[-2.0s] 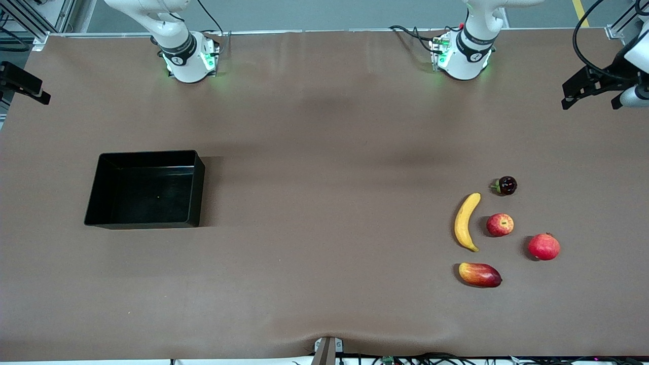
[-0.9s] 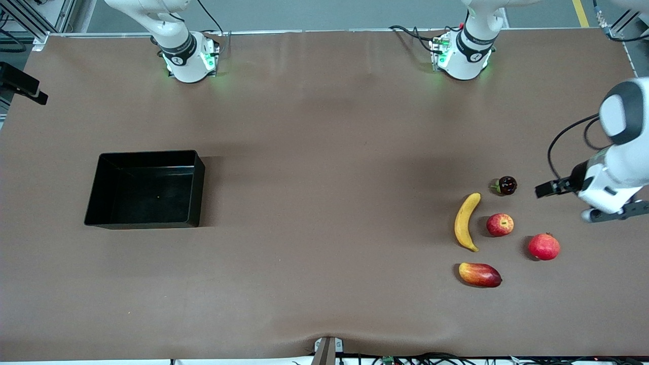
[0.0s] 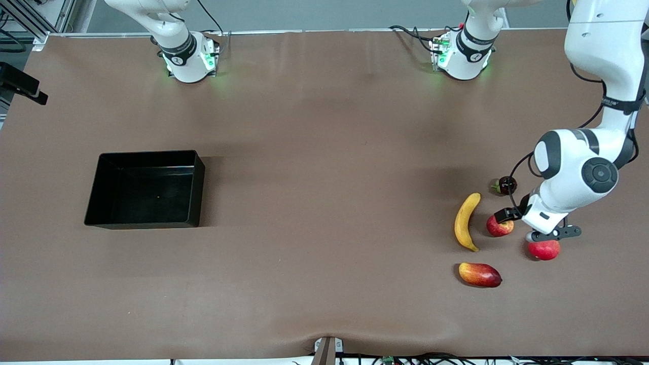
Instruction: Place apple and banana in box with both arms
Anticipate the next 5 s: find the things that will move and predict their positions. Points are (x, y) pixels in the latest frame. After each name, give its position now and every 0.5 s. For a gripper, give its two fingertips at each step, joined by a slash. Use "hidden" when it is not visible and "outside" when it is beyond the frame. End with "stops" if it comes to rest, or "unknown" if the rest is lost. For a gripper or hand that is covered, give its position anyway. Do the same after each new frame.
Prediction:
red apple: (500, 224) (500, 224) (500, 224) (502, 224) (496, 221) (464, 210) (438, 200) (418, 193) (419, 193) (424, 195) (426, 194)
robot's left gripper: (499, 221)/(527, 217) (491, 228)/(518, 225) (488, 227)/(514, 224) (491, 231)/(512, 229) (485, 221)/(509, 219) (453, 213)/(476, 210) (427, 203)/(450, 198) (405, 195)/(429, 189) (408, 197)/(431, 190) (413, 200)/(436, 193) (414, 201)/(436, 192)
robot's right gripper: outside/(44, 100) outside/(44, 100) outside/(44, 100) outside/(44, 100) outside/(44, 100) outside/(44, 100) (14, 113)/(56, 117) (33, 159)/(67, 163) (77, 190)/(105, 190) (95, 191)/(106, 191) (97, 188)/(98, 188)

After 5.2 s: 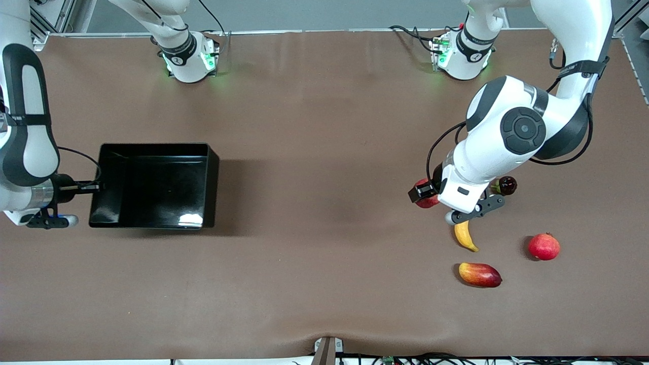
black box: (154, 187) (255, 184) (331, 181) (336, 179) (341, 178) stops
red apple: (426, 194) (424, 192) (423, 191) hidden hidden hidden hidden hidden hidden hidden (363, 166)
robot's left gripper: (414, 199)/(437, 190) (413, 196)/(436, 188) (410, 194)/(433, 185) (393, 188)/(415, 178) (346, 175)/(367, 166) (346, 169)/(365, 161) (353, 169)/(371, 162) (354, 172)/(372, 165) (351, 174)/(374, 164) (365, 184)/(393, 171) (430, 210)/(460, 205)
robot's right gripper: (105, 186)/(106, 186) (206, 188)/(207, 188) (289, 183)/(291, 182) (285, 184)/(297, 185) (210, 180)/(240, 192) (80, 165)/(111, 178) (19, 110)/(59, 118) (5, 106)/(50, 113) outside/(38, 106) outside/(41, 106) outside/(43, 104)

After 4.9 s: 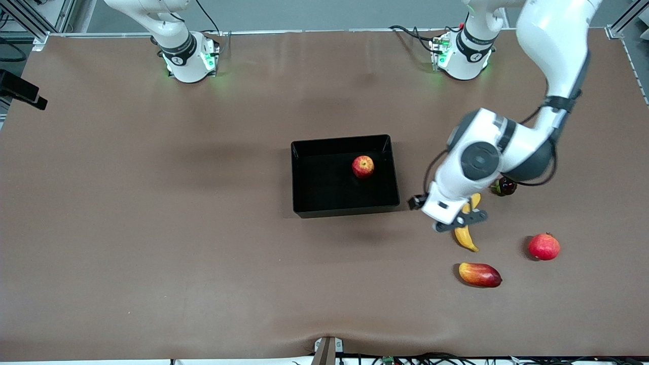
yellow banana: (465, 222) (465, 222) (464, 221) (460, 216) (440, 204) (384, 181) (345, 175) (332, 176) (330, 178) stops
robot's left gripper: (417, 206)/(446, 198) (449, 219)/(478, 222) (448, 220)/(472, 224) (455, 220)/(466, 222) (423, 202)/(435, 203) (366, 181)/(378, 179) (331, 178)/(342, 175) (319, 181)/(329, 178) (317, 186)/(326, 184) (310, 190)/(330, 185) (346, 210)/(376, 199)

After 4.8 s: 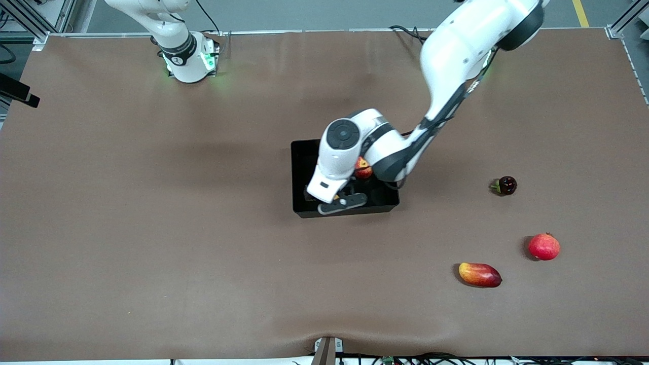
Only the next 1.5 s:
robot's left gripper: (316, 201)/(343, 194) (401, 210)/(432, 194) (469, 180)/(508, 169) (528, 144)/(572, 137)

